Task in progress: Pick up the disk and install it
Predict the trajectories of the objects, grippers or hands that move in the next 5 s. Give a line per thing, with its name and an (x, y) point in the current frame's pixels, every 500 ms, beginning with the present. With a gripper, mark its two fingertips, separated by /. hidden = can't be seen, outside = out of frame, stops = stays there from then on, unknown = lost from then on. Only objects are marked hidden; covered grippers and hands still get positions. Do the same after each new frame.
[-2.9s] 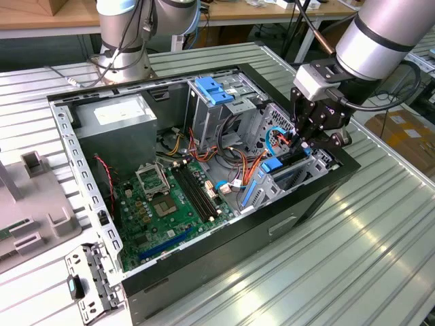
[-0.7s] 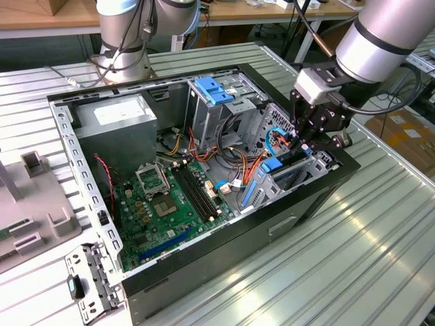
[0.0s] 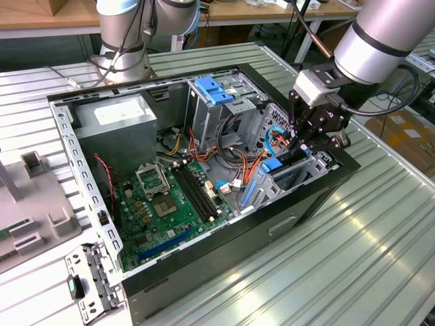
gripper: (294, 148)/(296, 151) (293, 149)/(295, 152) (293, 150)/(295, 152) (291, 147)/(297, 155) (291, 145)/(298, 154) (292, 142)/(298, 151) (295, 145)/(296, 146) (297, 145)/(298, 146) (297, 146)/(297, 146) (301, 142)/(301, 142) (304, 139)/(304, 140)

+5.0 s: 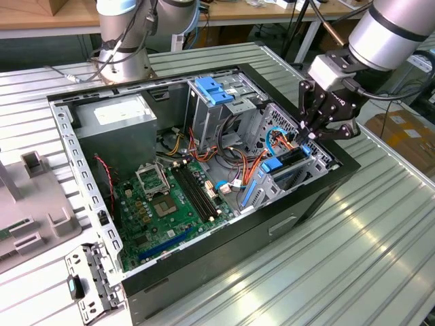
gripper: (304, 139)/(304, 140) (305, 138)/(305, 138) (305, 137)/(306, 138) (305, 137)/(306, 138) (305, 137)/(306, 139) (301, 132)/(310, 143) (301, 130)/(312, 143) (299, 128)/(311, 142) (295, 130)/(306, 143) (293, 130)/(304, 144) (292, 132)/(303, 146)

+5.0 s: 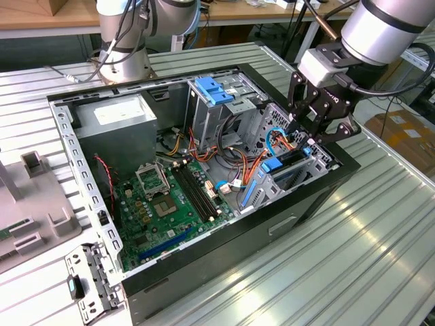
gripper: (292, 132)/(303, 146) (292, 132)/(303, 146) (295, 136)/(300, 142) (296, 138)/(299, 141) (297, 142)/(299, 145) (295, 142)/(297, 145) (294, 143)/(296, 146) (294, 145)/(296, 148) (293, 146)/(295, 149) stops

